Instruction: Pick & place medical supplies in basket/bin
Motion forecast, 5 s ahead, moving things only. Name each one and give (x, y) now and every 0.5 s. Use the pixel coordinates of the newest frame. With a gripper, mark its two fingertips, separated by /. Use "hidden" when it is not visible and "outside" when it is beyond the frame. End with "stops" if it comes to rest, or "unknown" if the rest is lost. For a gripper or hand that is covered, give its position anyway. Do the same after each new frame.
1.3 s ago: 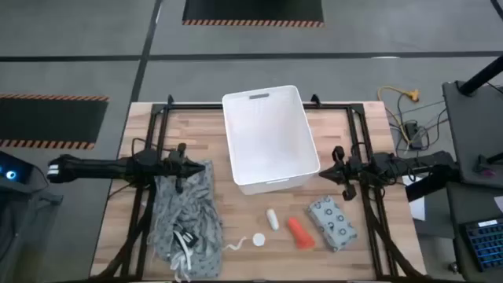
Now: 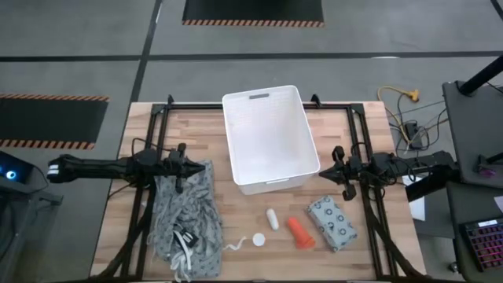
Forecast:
robot's right gripper: (319, 174)/(319, 174) (319, 174)/(319, 174) (319, 170)/(319, 170) (323, 166)/(321, 164) (329, 185)/(324, 184) (323, 222)/(325, 217) (319, 238)/(328, 228) (321, 237)/(330, 227) (323, 238)/(331, 229) (325, 234)/(331, 228) (331, 231)/(331, 231)

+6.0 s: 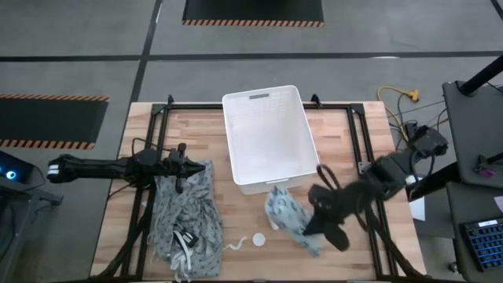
gray patterned pouch: (293, 221) (259, 142) (270, 119) (267, 130) (264, 141) (260, 151) (258, 158) stops
robot's right gripper: (302, 232)/(302, 232) (264, 155)/(264, 155) (265, 126)/(265, 126) (260, 134)/(260, 134) (258, 134)/(261, 132) (255, 133)/(260, 127) (282, 182)/(283, 171) (302, 224)/(309, 208) (293, 232)/(301, 219) (292, 234)/(298, 222) (296, 233)/(299, 225)

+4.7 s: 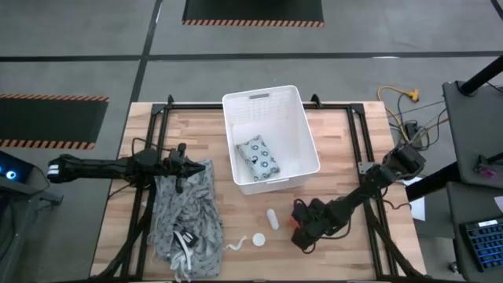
orange tube: (302, 233) (296, 224) (282, 175) (279, 127) stops
robot's right gripper: (295, 231)/(302, 220) (288, 234)/(289, 228) (266, 160)/(269, 152) (268, 115)/(273, 110) (265, 119)/(276, 109) (278, 199)/(272, 179) (283, 234)/(279, 215) (277, 236)/(273, 216) (274, 229)/(275, 210) (265, 221)/(276, 207) (271, 220)/(280, 209)

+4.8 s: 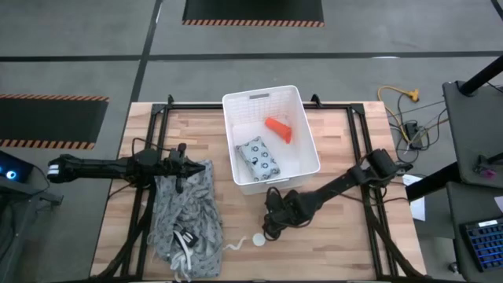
small white bottle: hidden hidden (271, 184) (281, 134) hidden (284, 167) stops
orange pill bottle with white cap: (259, 239) (259, 239) (259, 239) (259, 239) (259, 239) (259, 239) (259, 239) hidden hidden hidden (259, 211)
robot's right gripper: (269, 221)/(280, 208) (275, 224)/(278, 220) (264, 181)/(264, 179) (283, 136)/(285, 134) (277, 144)/(286, 132) (270, 221)/(262, 201) (263, 248)/(254, 227) (261, 251)/(253, 232) (259, 250)/(253, 234) (258, 247)/(254, 237) (258, 228)/(253, 217)

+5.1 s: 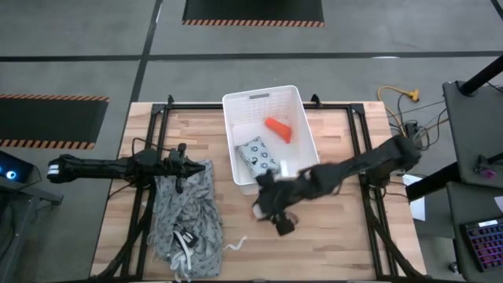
orange pill bottle with white cap: (259, 211) (266, 133) hidden hidden hidden hidden (259, 130) stops
robot's right gripper: (257, 220)/(253, 209) (262, 140)/(263, 128) (267, 124)/(270, 116) (258, 129)/(262, 122) (255, 131)/(259, 125) (253, 131)/(261, 122) (260, 140)/(260, 126) (304, 167)/(302, 161) (320, 174)/(320, 173) (317, 171)/(317, 170) (317, 171)/(317, 170)

